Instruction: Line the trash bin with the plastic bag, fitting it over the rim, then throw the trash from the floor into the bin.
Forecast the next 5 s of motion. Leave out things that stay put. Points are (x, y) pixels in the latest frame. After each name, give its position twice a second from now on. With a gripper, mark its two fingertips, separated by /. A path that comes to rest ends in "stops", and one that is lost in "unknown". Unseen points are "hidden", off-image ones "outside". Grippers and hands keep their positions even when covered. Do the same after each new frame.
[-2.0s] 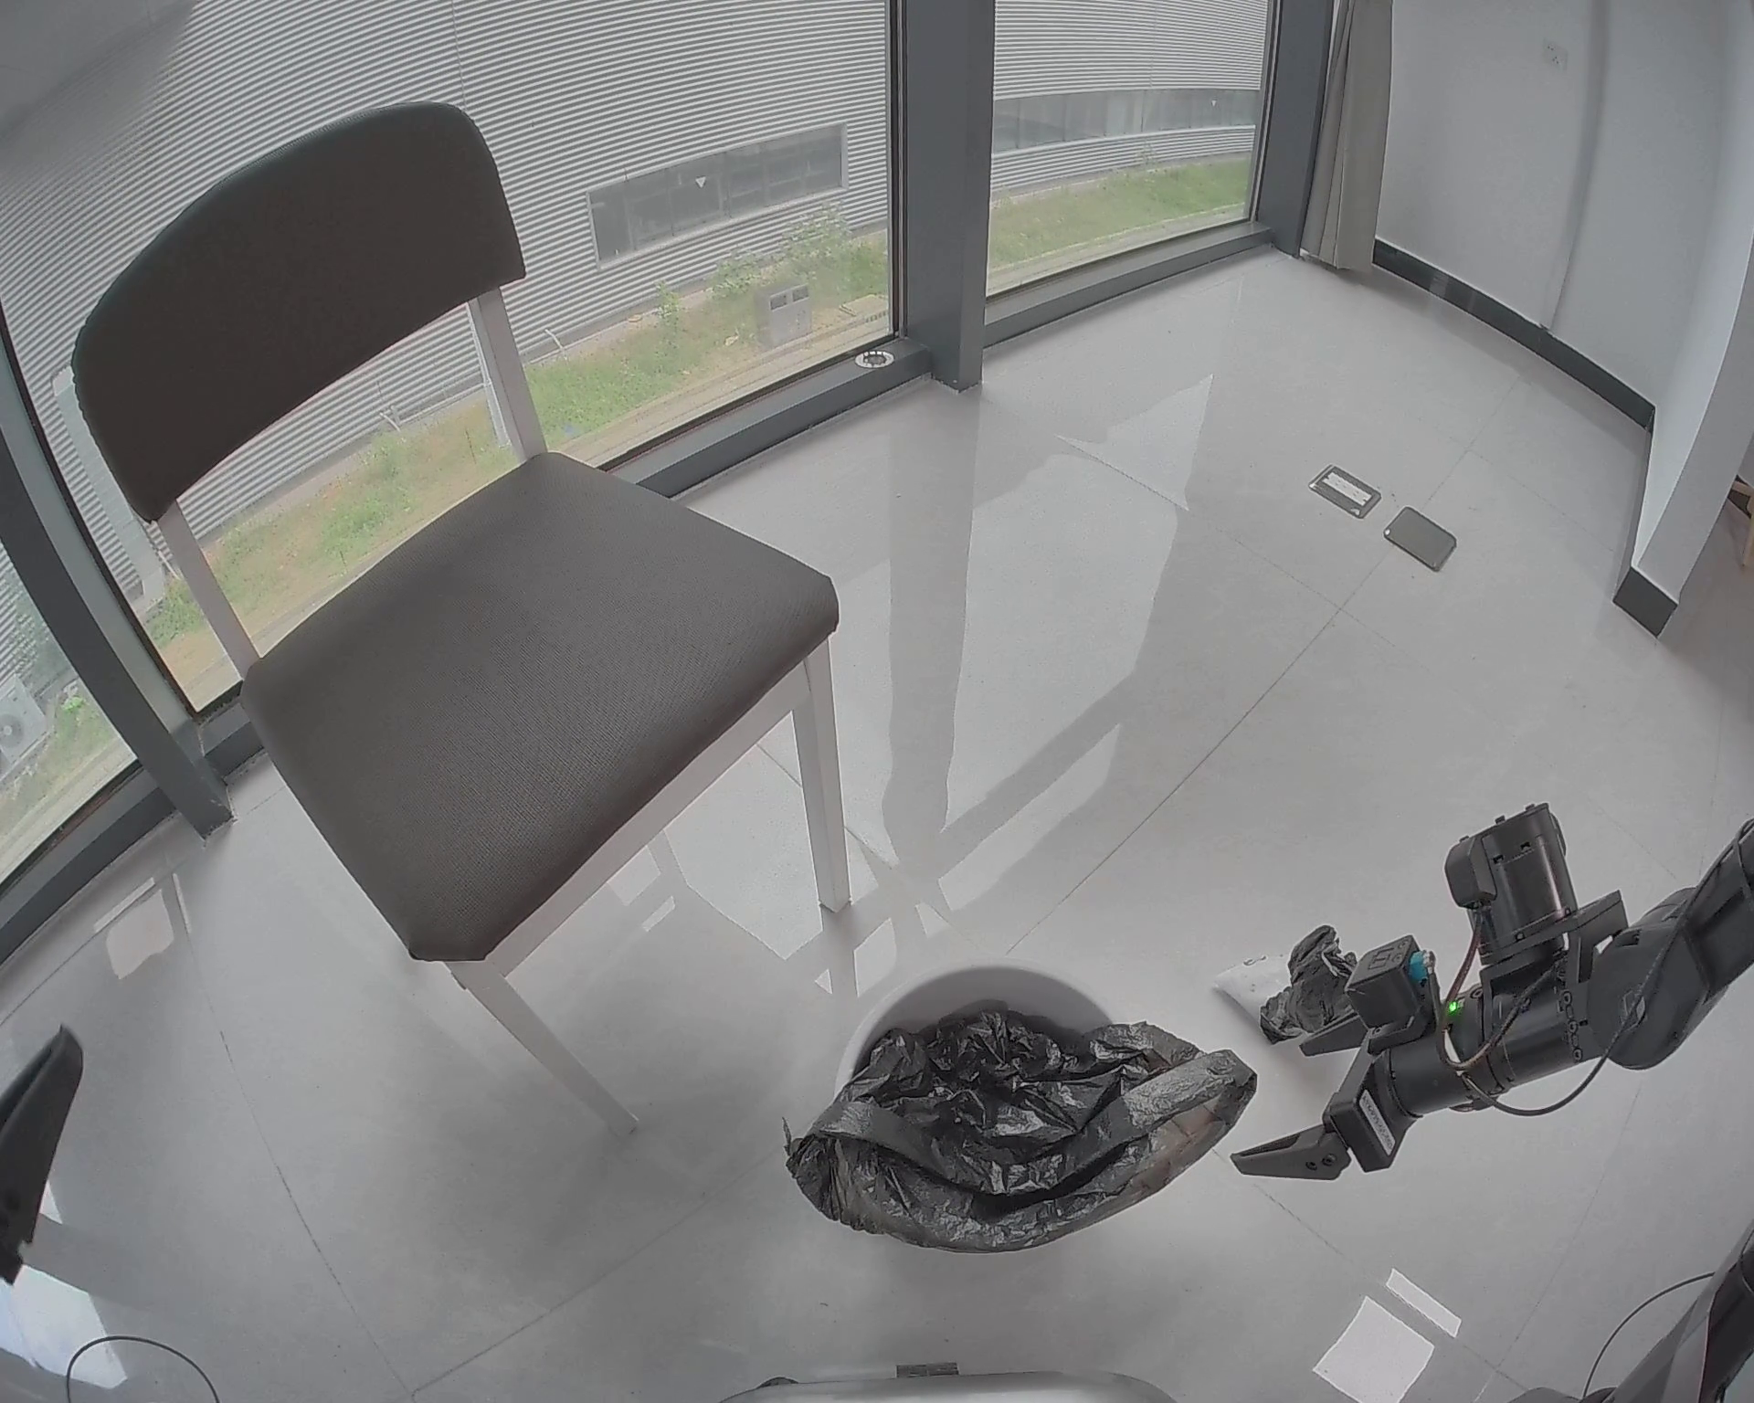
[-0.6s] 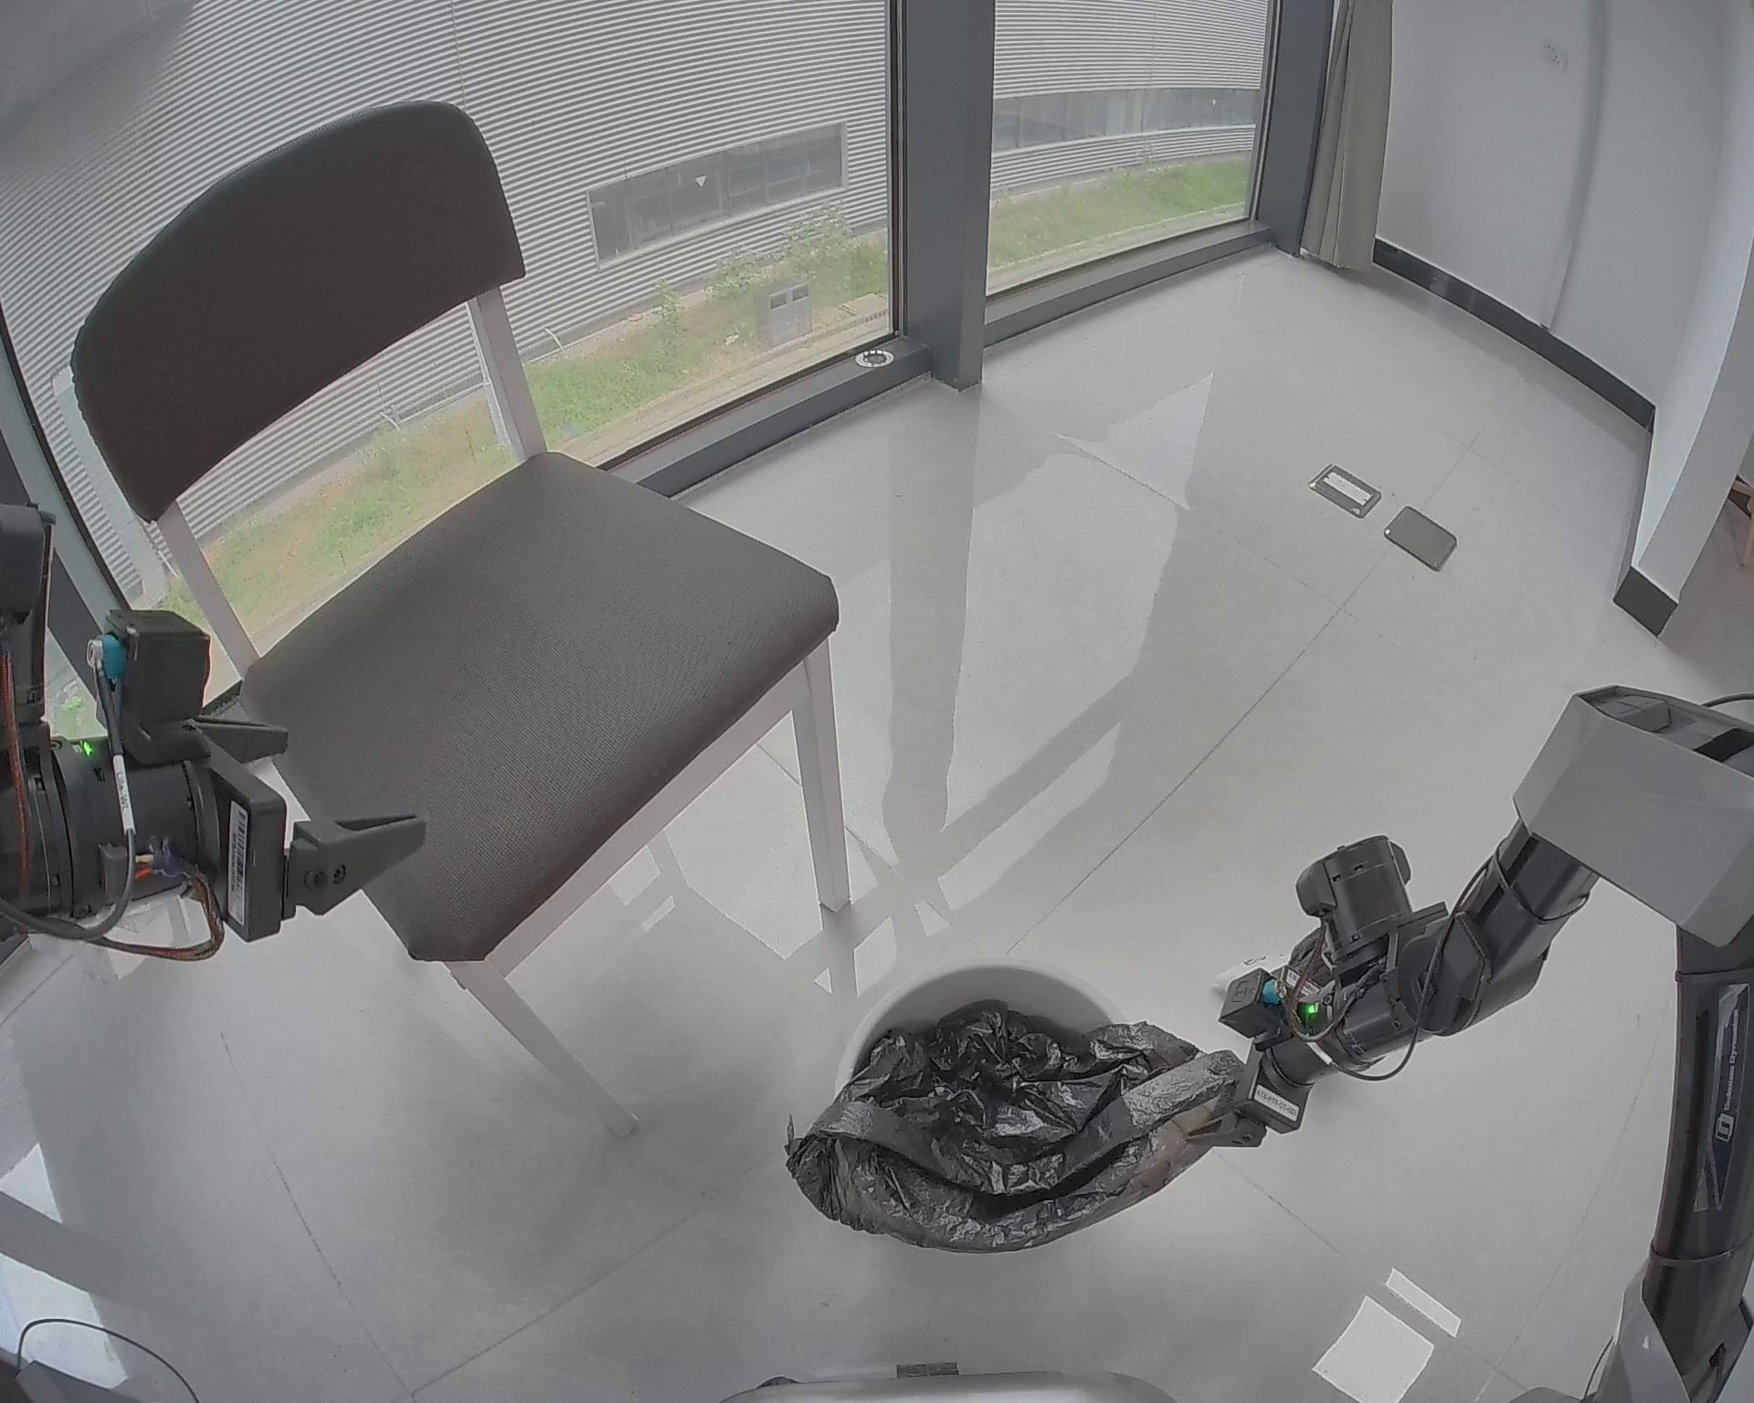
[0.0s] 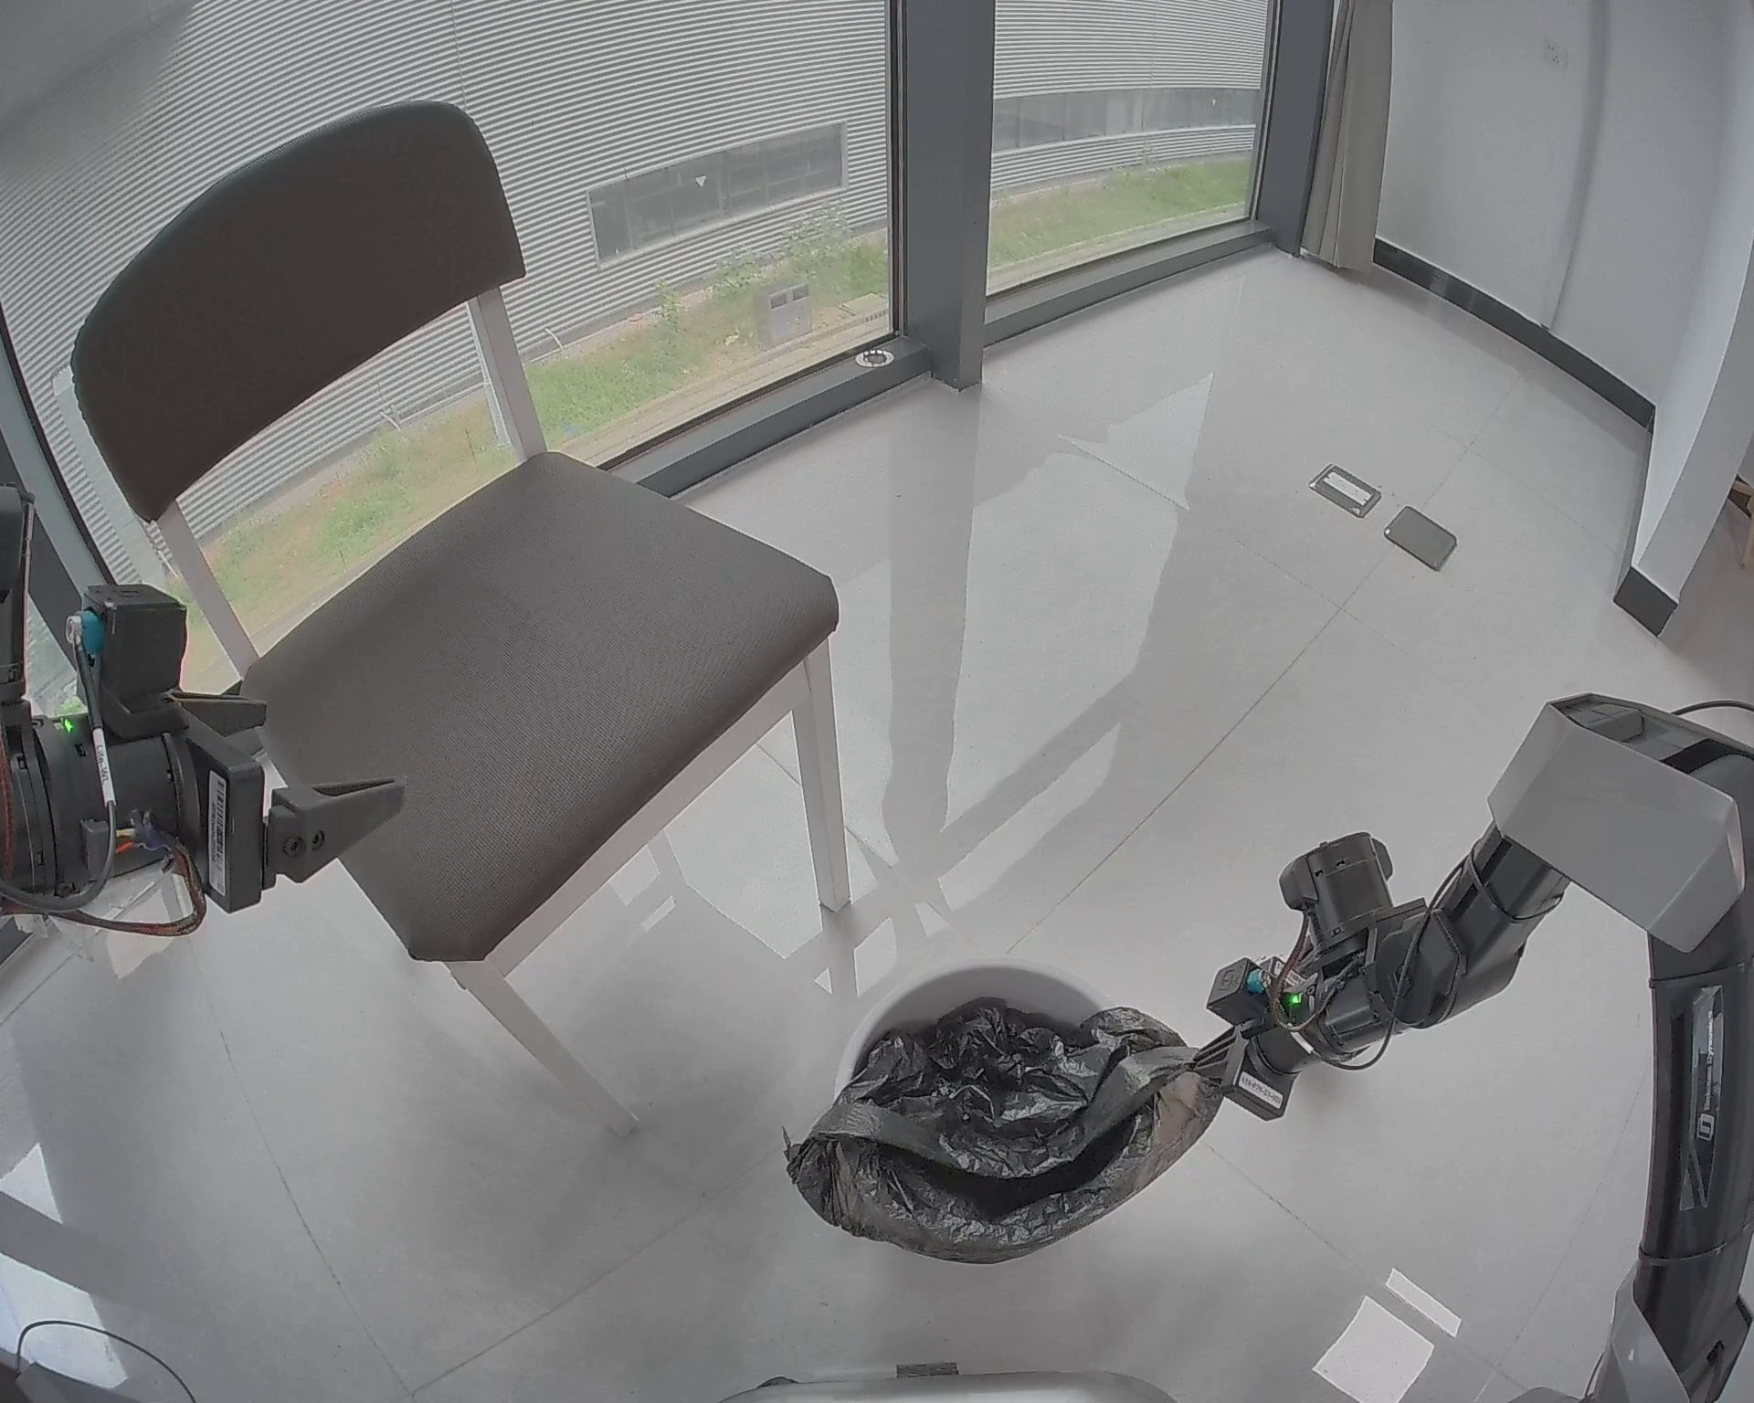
robot's left gripper: (254, 720)/(386, 805) (242, 713)/(373, 800) (243, 711)/(374, 799) (247, 711)/(378, 804) (259, 699)/(390, 790) (269, 694)/(399, 783) (280, 685)/(410, 773) (289, 682)/(420, 769) (296, 686)/(426, 774) (333, 693)/(465, 789) (600, 794)/(741, 924)
robot's right gripper: (1205, 1057)/(1208, 1051) (1193, 963)/(1195, 958) (1183, 950)/(1185, 945) (1189, 1064)/(1235, 963) (1184, 1032)/(1232, 937) (1172, 1039)/(1219, 943) (1177, 1043)/(1224, 948) (1174, 991)/(1201, 942) (1159, 976)/(1162, 971) (1152, 899)/(1155, 894) (1216, 904)/(1220, 899)

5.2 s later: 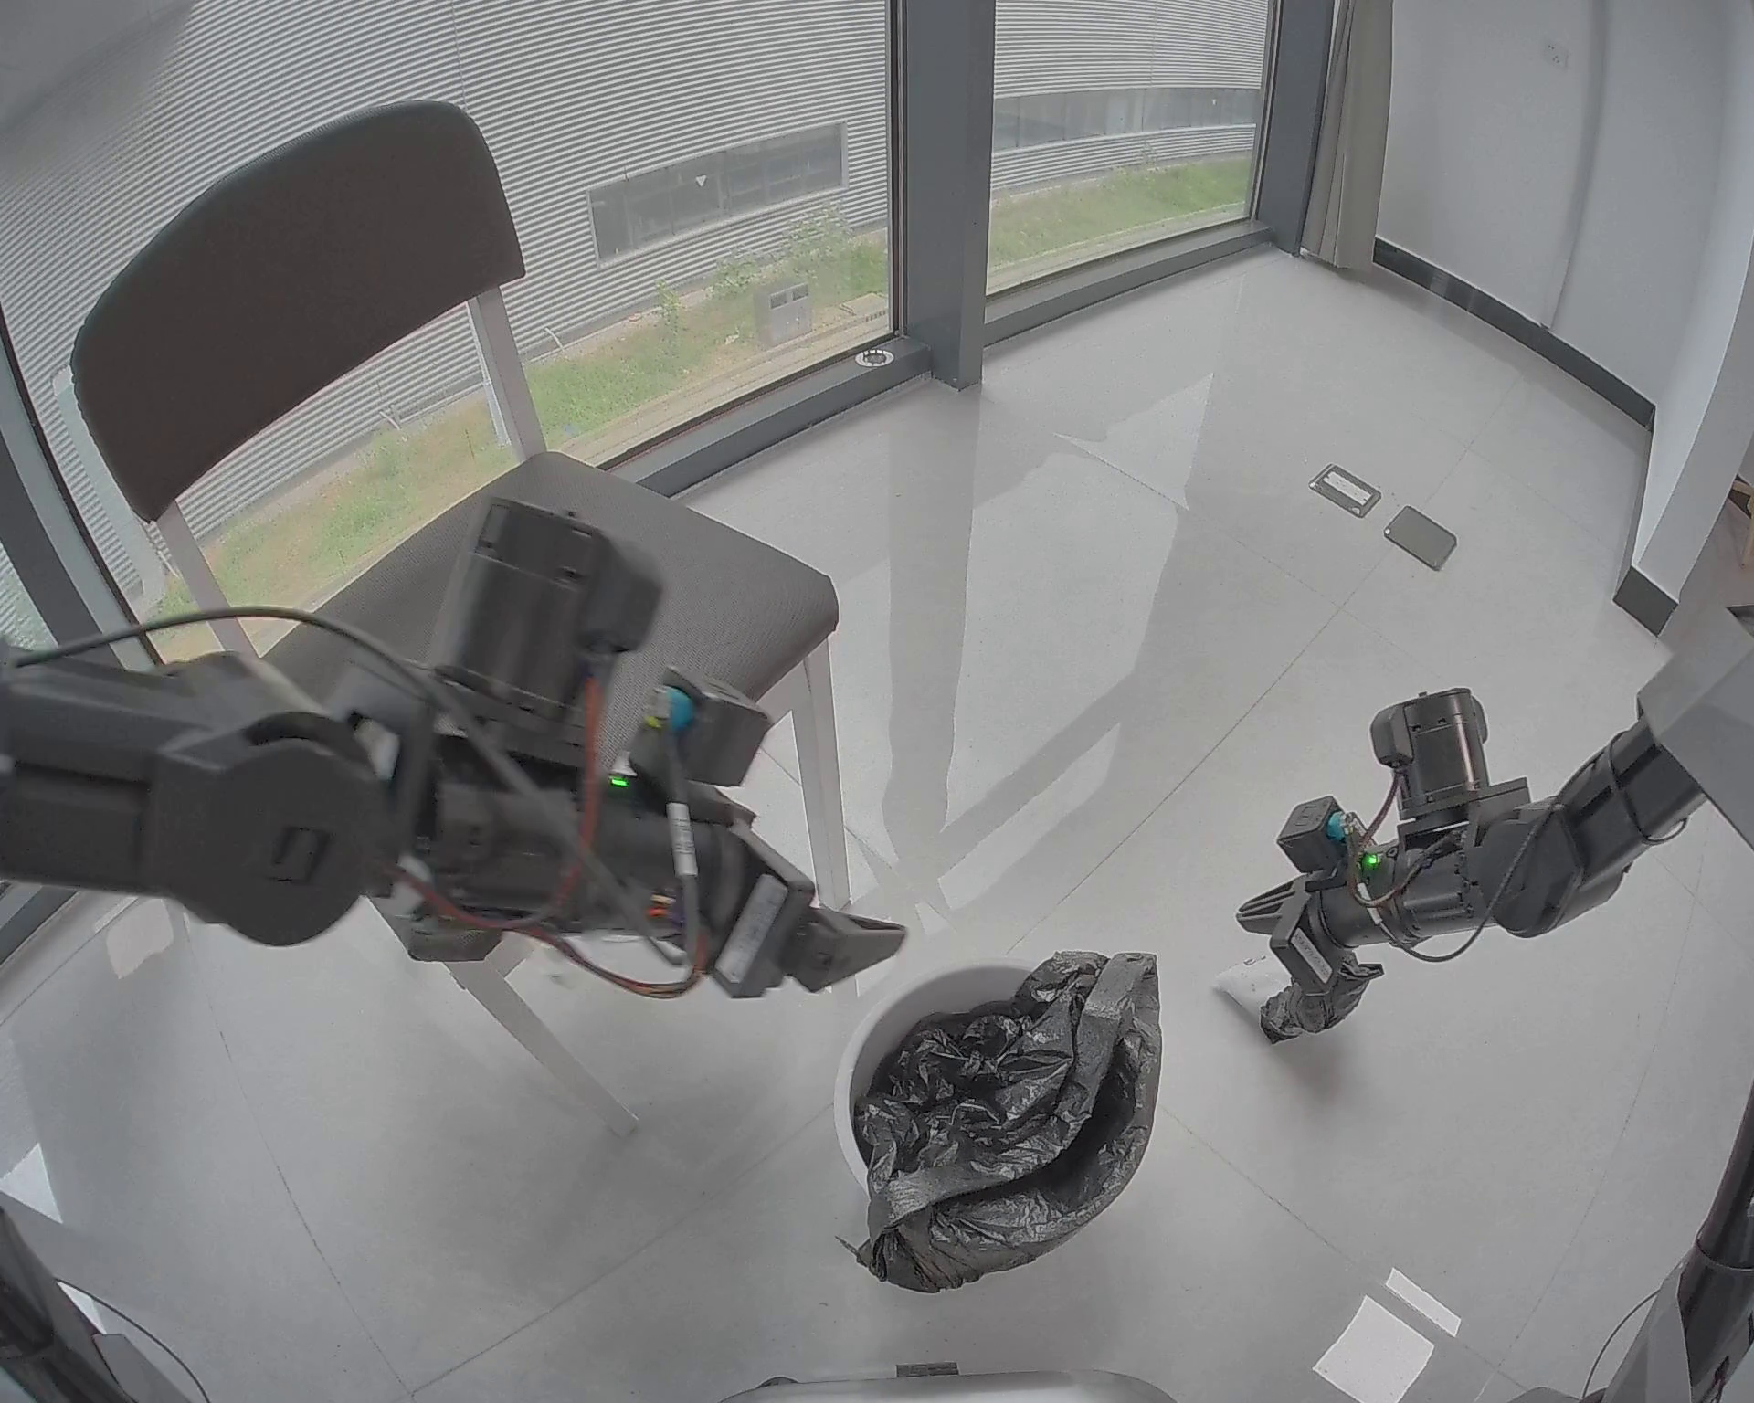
black plastic bag: (1009, 1121) (1009, 1121) (1009, 1121) (1009, 1121) (1010, 1123) (1009, 1137) (984, 1147) (958, 1158) (939, 1159) (923, 1155) (907, 1151)
white round trash bin: (987, 1113) (987, 1113) (987, 1113) (987, 1113) (989, 1116) (994, 1131) (961, 1140) (928, 1150) (915, 1154) stops
robot's left gripper: (753, 830)/(890, 950) (951, 955)/(1058, 1066) (989, 994)/(1074, 1100) (1011, 1022)/(1087, 1122) (998, 1084)/(1067, 1180) (964, 1152)/(1014, 1220) (913, 1203)/(917, 1207) (918, 1190)/(923, 1194) (939, 1116)/(945, 1120) (828, 1081)/(835, 1084) (769, 1074)/(775, 1077)
robot's right gripper: (1251, 906)/(1255, 901) (1307, 895)/(1310, 889) (1318, 874)/(1321, 868) (1320, 871)/(1324, 865) (1318, 870)/(1321, 864) (1315, 872)/(1319, 866) (1320, 890)/(1324, 884) (1321, 893)/(1324, 887) (1326, 910)/(1330, 904) stops

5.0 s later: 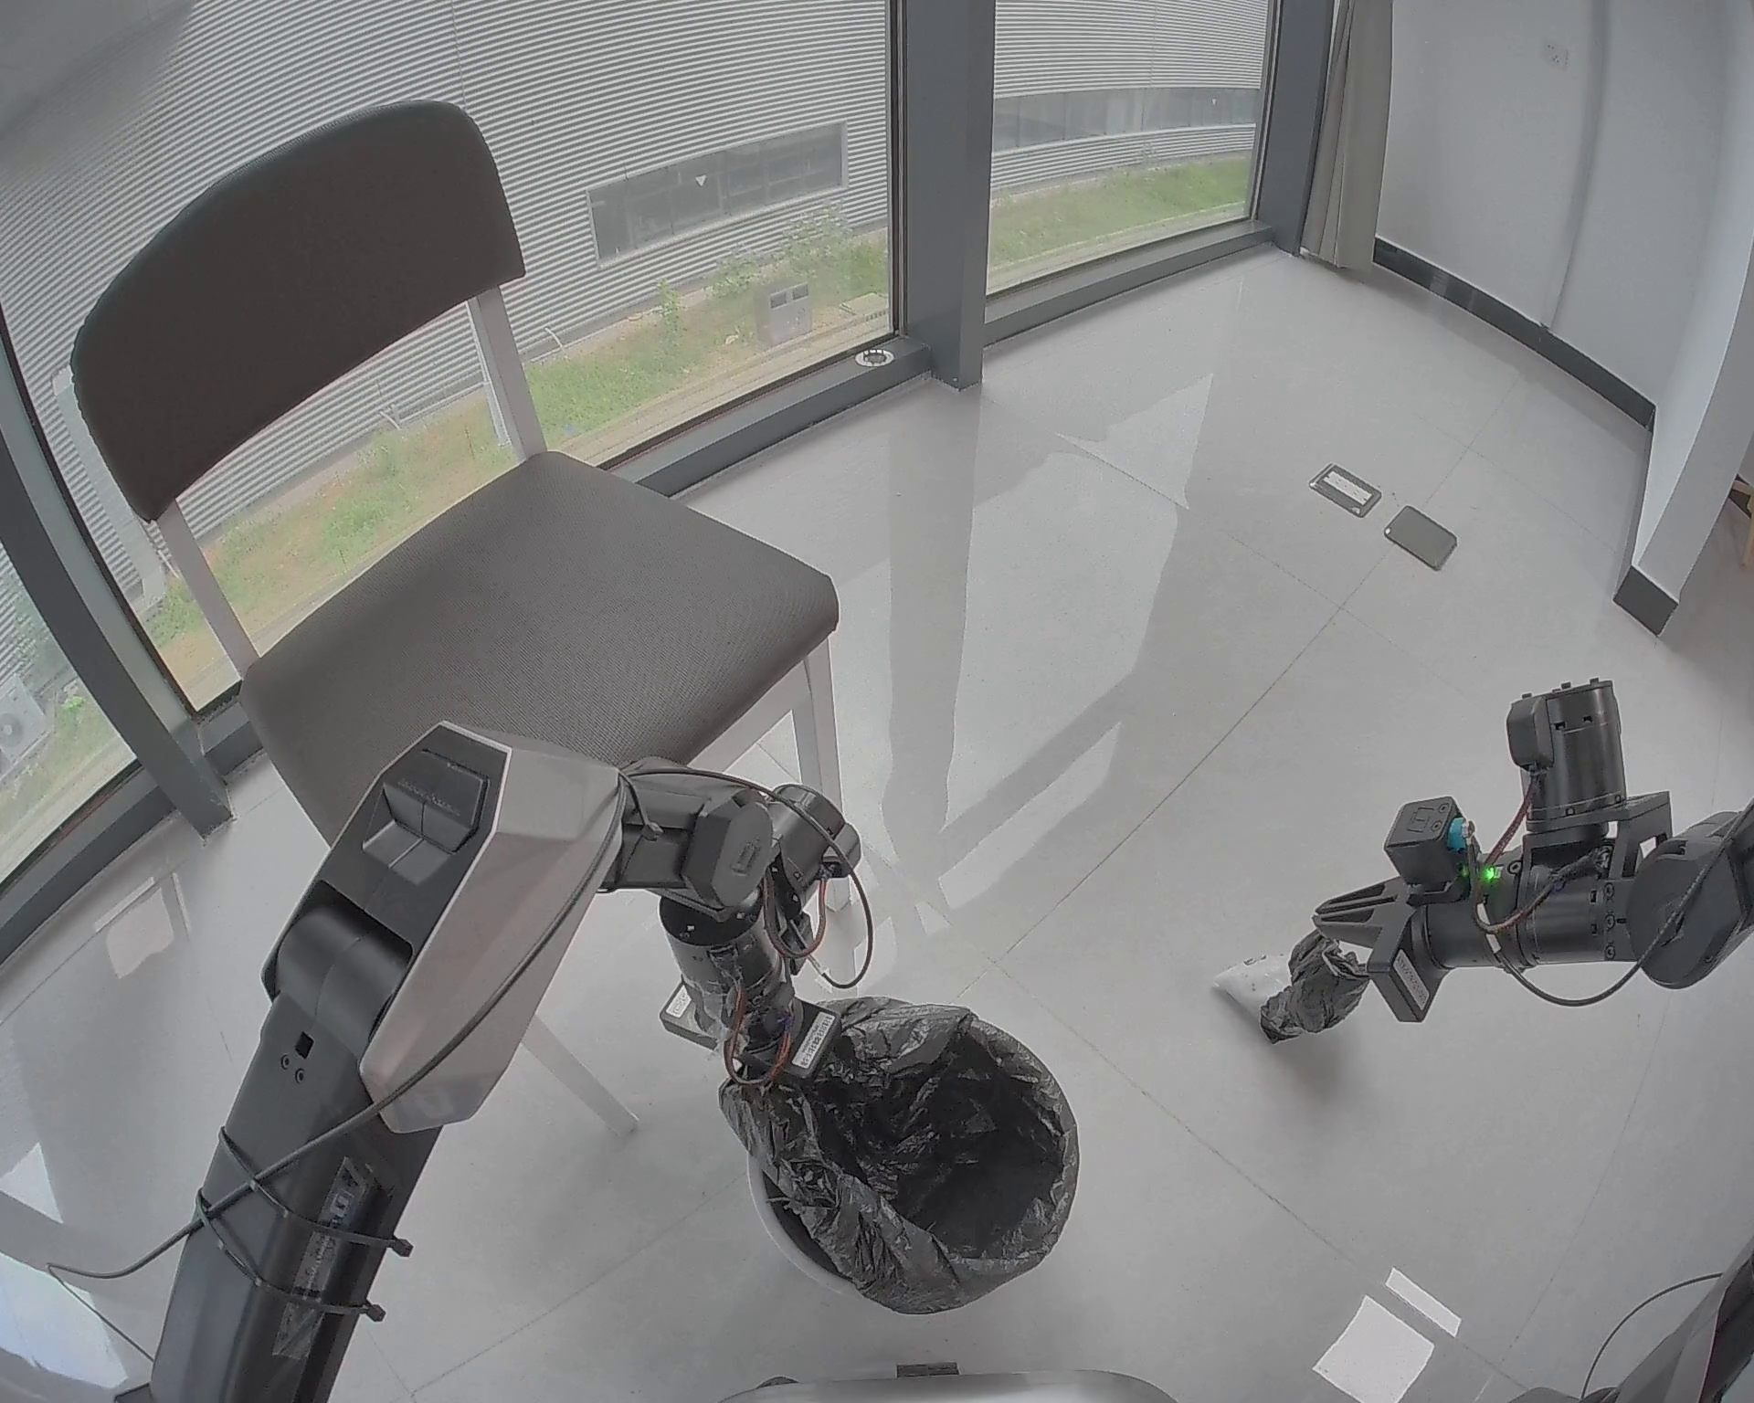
robot's left gripper: (769, 1074)/(775, 1077) (710, 1104)/(716, 1107) (668, 1112)/(740, 1143) (622, 1082)/(755, 1142) (680, 1017)/(826, 1070) (606, 1059)/(772, 1139) (557, 1057)/(735, 1152) (508, 1045)/(684, 1155) (544, 1092)/(681, 1218) (442, 989)/(586, 1106) (220, 627)/(318, 704)
robot's right gripper: (1327, 910)/(1330, 904) (1327, 923)/(1331, 916) (1328, 928)/(1332, 922) (1327, 945)/(1330, 938) (1374, 977)/(1378, 972) (1382, 994)/(1386, 989) (1390, 1010)/(1393, 1005) (1390, 1016)/(1394, 1010) (1398, 1018)/(1401, 1012) (1398, 1029)/(1402, 1023) (1399, 1038)/(1402, 1032)

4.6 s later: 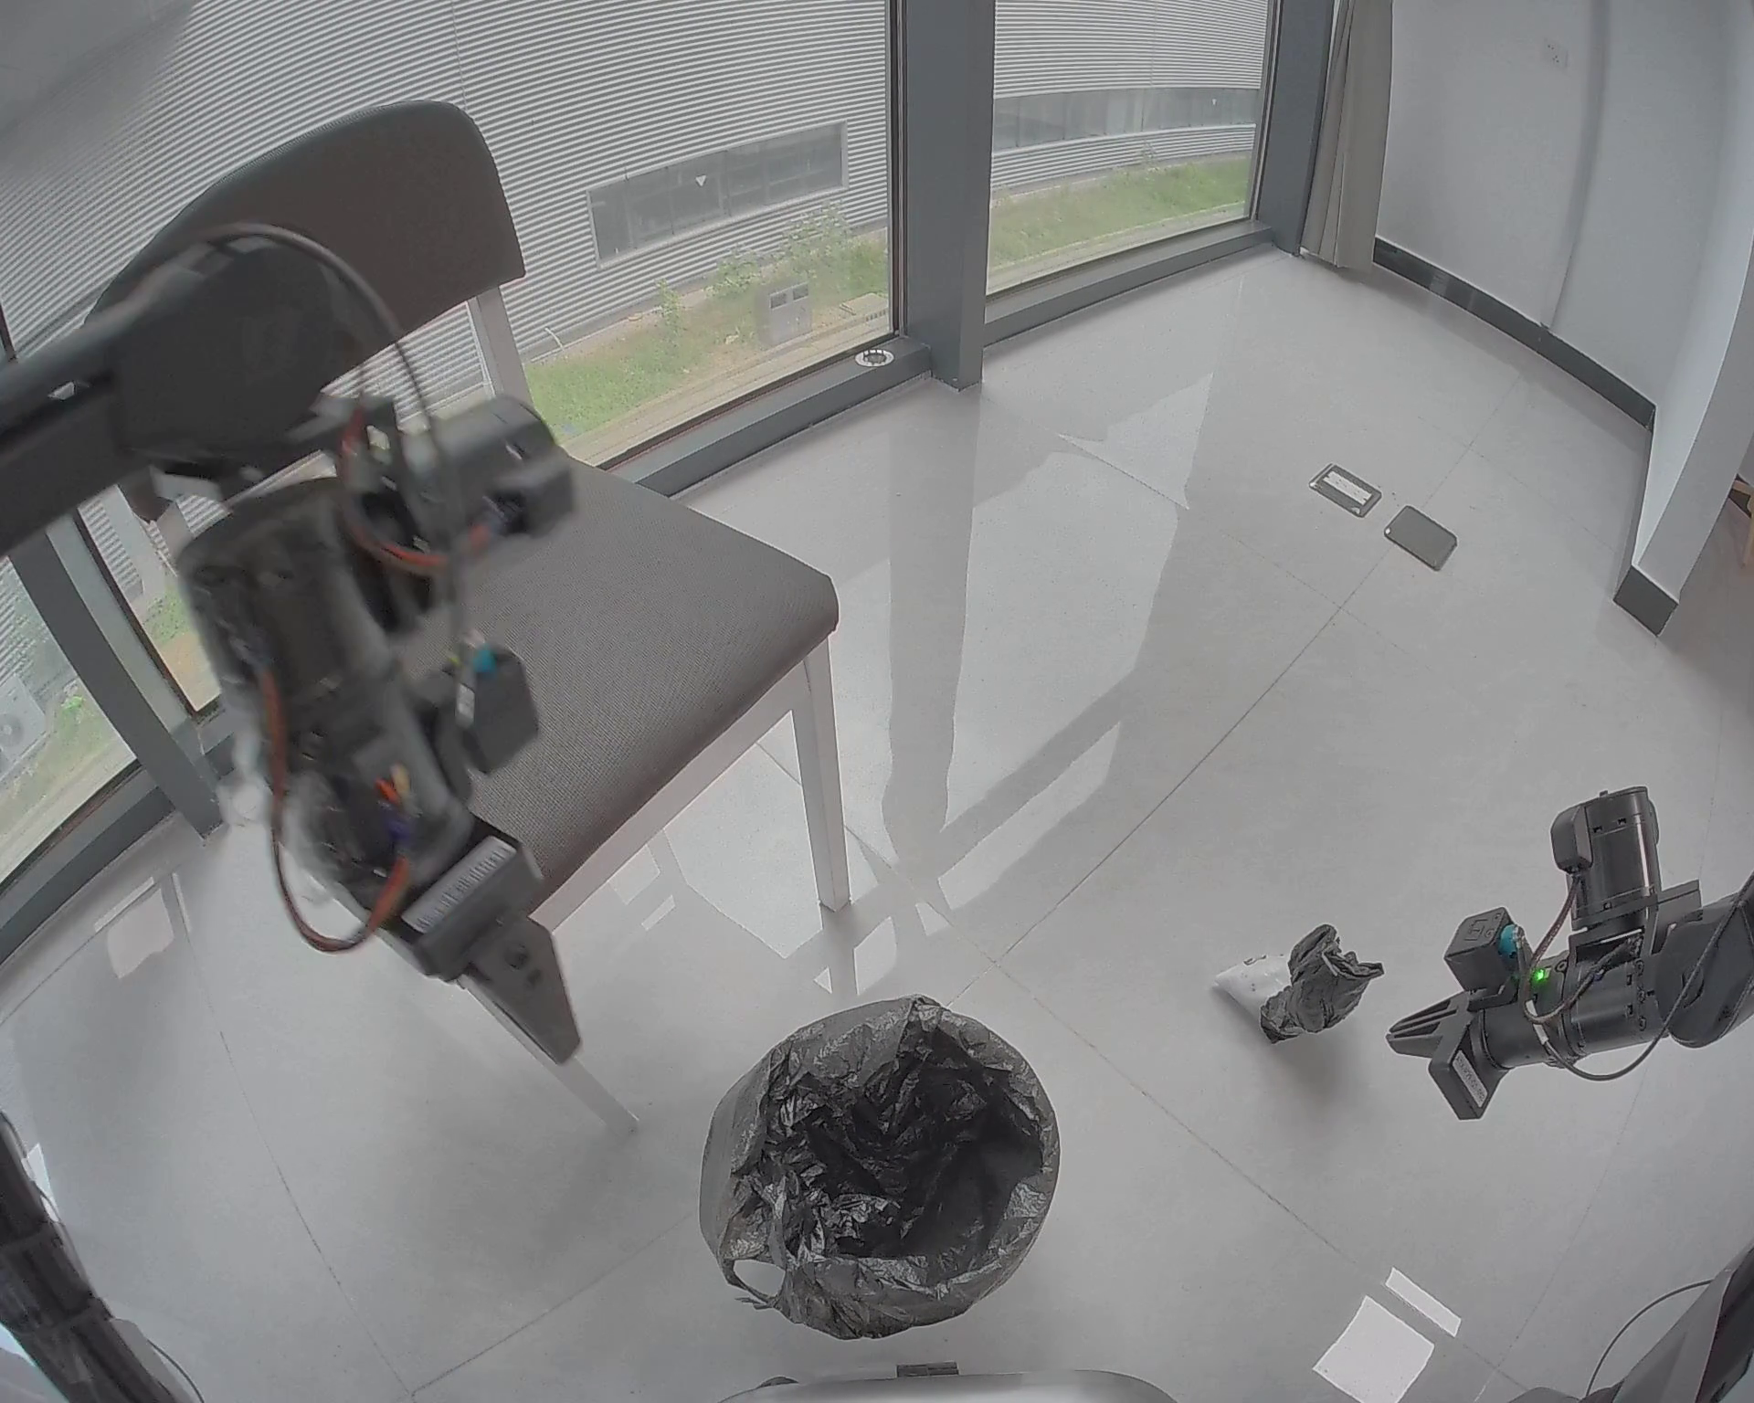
black plastic bag: (880, 1165) (880, 1174) (880, 1218) (881, 1242) (882, 1200) (881, 1151) (880, 1132) (880, 1132) (879, 1098) (877, 1050) (877, 1039)
white round trash bin: (893, 1154) (893, 1163) (893, 1208) (895, 1234) (896, 1189) (894, 1142) (893, 1124) (893, 1124) (892, 1092) (891, 1047) (891, 1036)
crumpled black and white trash: (1296, 986) (1298, 992) (1307, 1039) (1316, 1088) (1313, 1069) (1305, 1031) (1302, 1017) (1302, 1017) (1295, 991) (1285, 954) (1283, 945)
robot's left gripper: (399, 953)/(537, 1069) (209, 480)/(306, 516) (184, 389)/(275, 398) (260, 522)/(375, 578) (333, 609)/(460, 686) (396, 566)/(545, 624) (427, 621)/(596, 648) (448, 658)/(619, 688) (442, 630)/(612, 647) (464, 578)/(634, 581) (465, 569)/(636, 569)
robot's right gripper: (1398, 1030)/(1402, 1024) (1401, 1038)/(1405, 1032) (1436, 1015)/(1439, 1010) (1404, 1047)/(1408, 1043) (1391, 1080)/(1395, 1076) (1390, 1023)/(1394, 1019) (1367, 995)/(1425, 941) (1347, 960)/(1415, 906) (1336, 954)/(1404, 901) (1326, 928)/(1396, 883) (1306, 912)/(1376, 875)

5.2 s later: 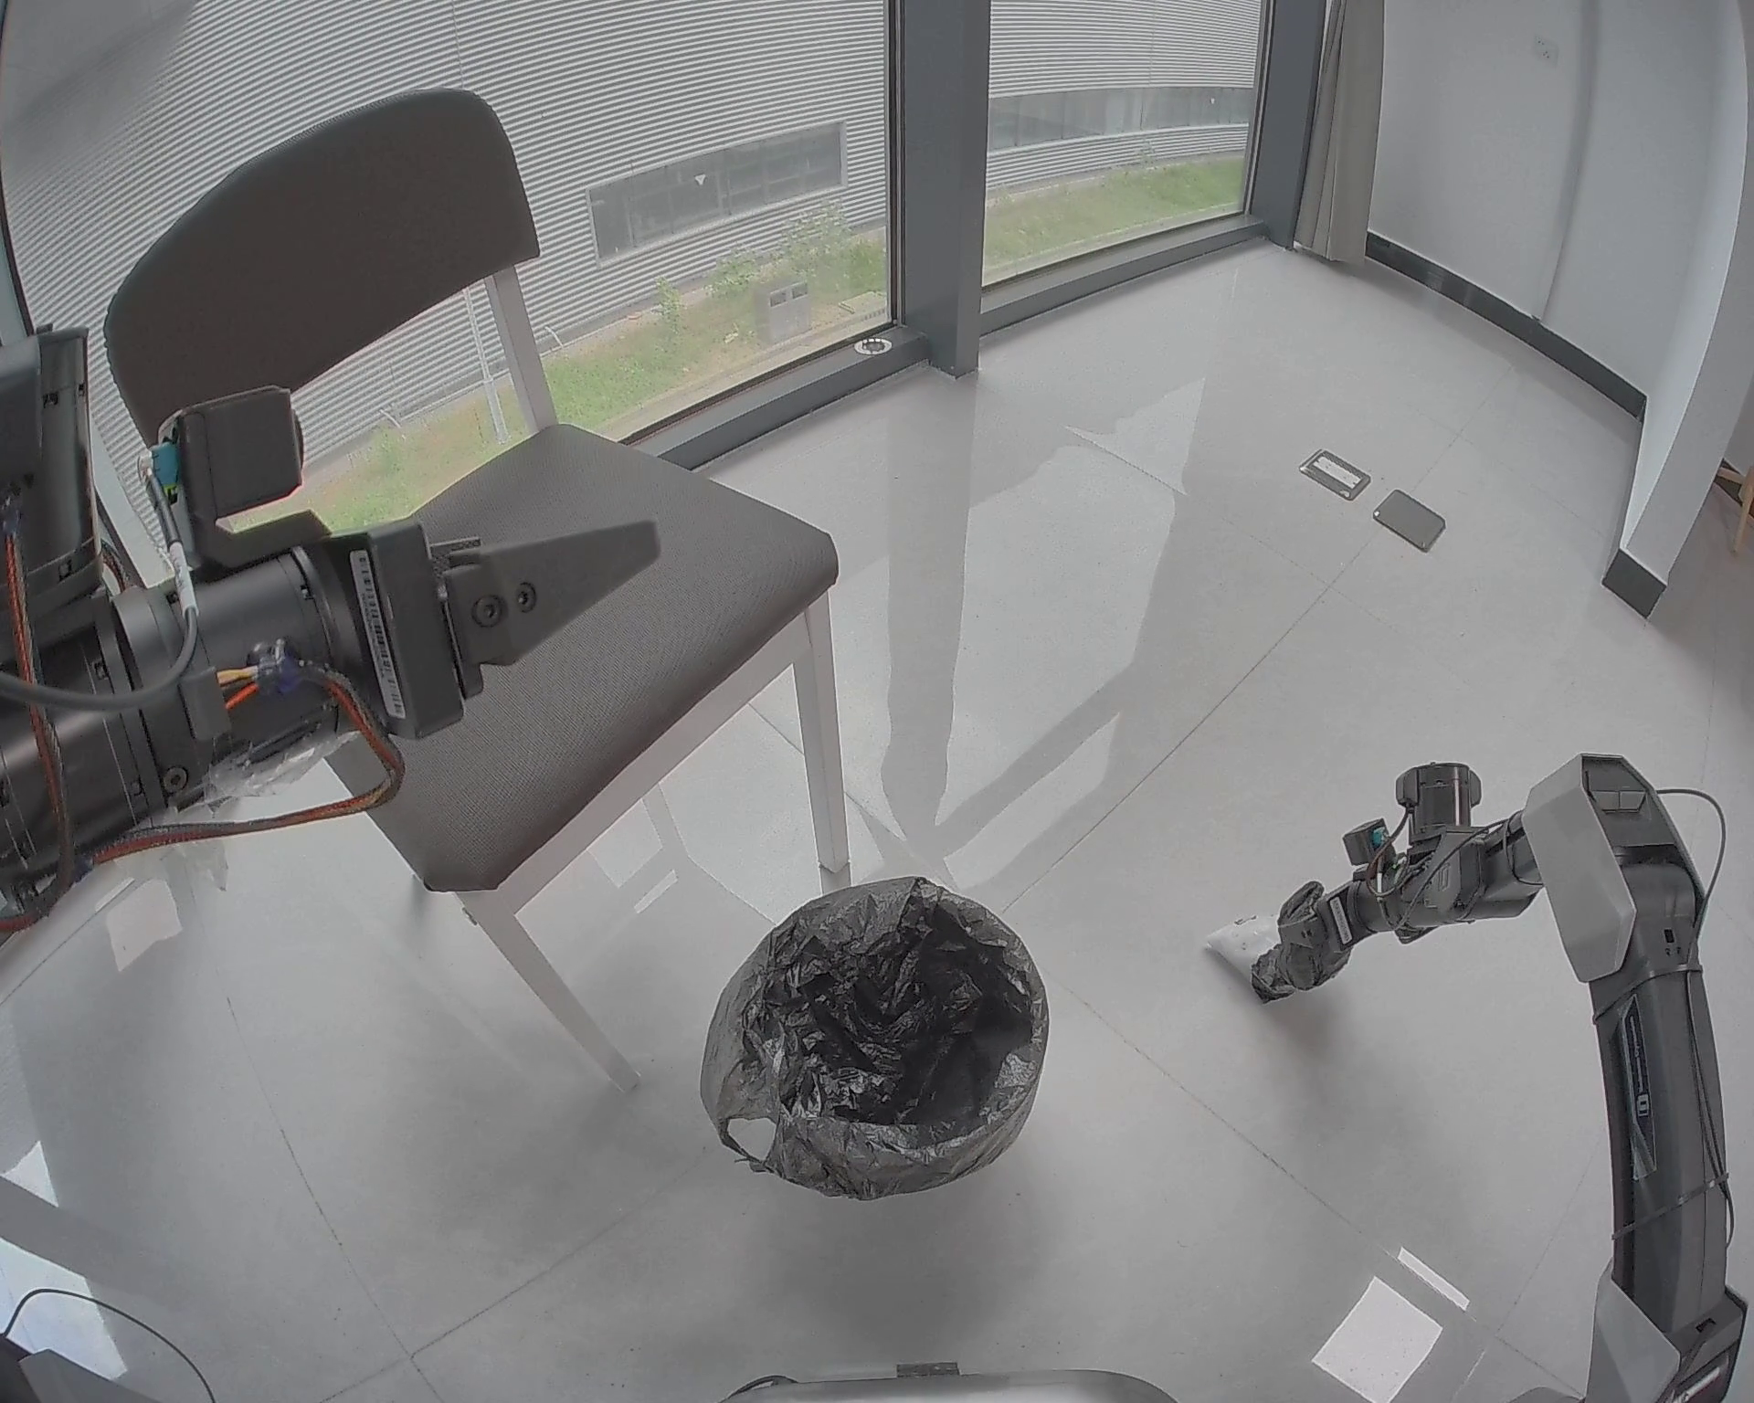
crumpled black and white trash: (1283, 945) (1283, 948) (1294, 962) (1280, 841) (1156, 893) (1004, 989) (913, 1051) (913, 1061) (913, 1071) stops
robot's left gripper: (465, 555)/(636, 552) (467, 577)/(637, 577) (453, 581)/(618, 570) (462, 618)/(628, 616) (473, 673)/(638, 687) (468, 671)/(632, 685) (468, 636)/(629, 644) (322, 545)/(480, 548) outside/(35, 579) outside outside
robot's right gripper: (1299, 921)/(1369, 885) (1327, 934)/(1342, 926) (1349, 924)/(1352, 922) (1347, 796)/(1351, 794) (1120, 766)/(1124, 762) (994, 865)/(998, 860) (938, 943)/(1019, 843) (1111, 667)/(1224, 603) (1630, 551)/(1716, 513) outside outside

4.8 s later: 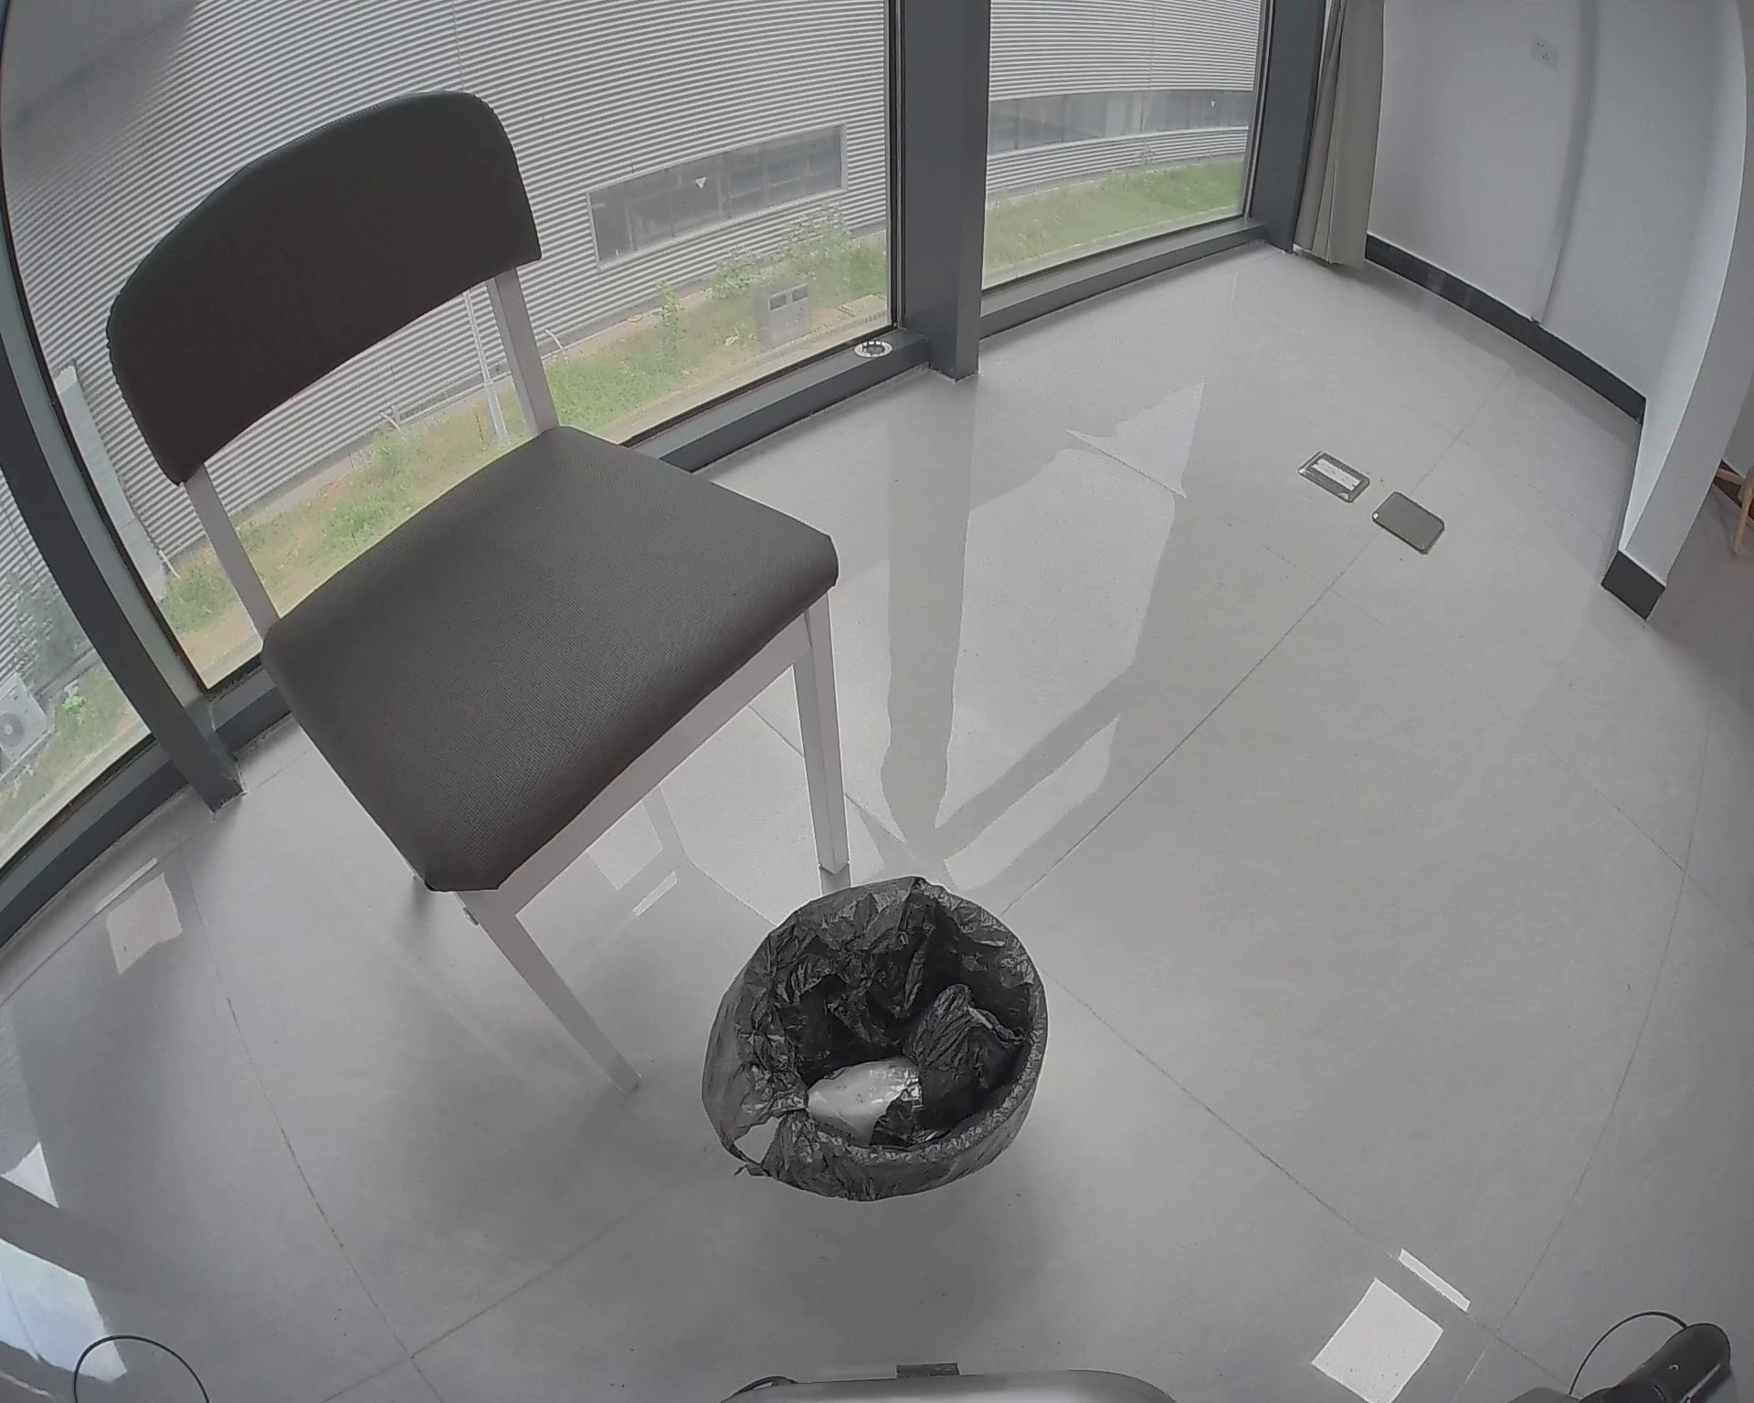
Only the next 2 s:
robot's left gripper: outside outside outside outside/(10, 1268) (76, 1172)/(203, 1244)
robot's right gripper: outside (1698, 1130)/outside (1661, 1161)/(1752, 1106) stops

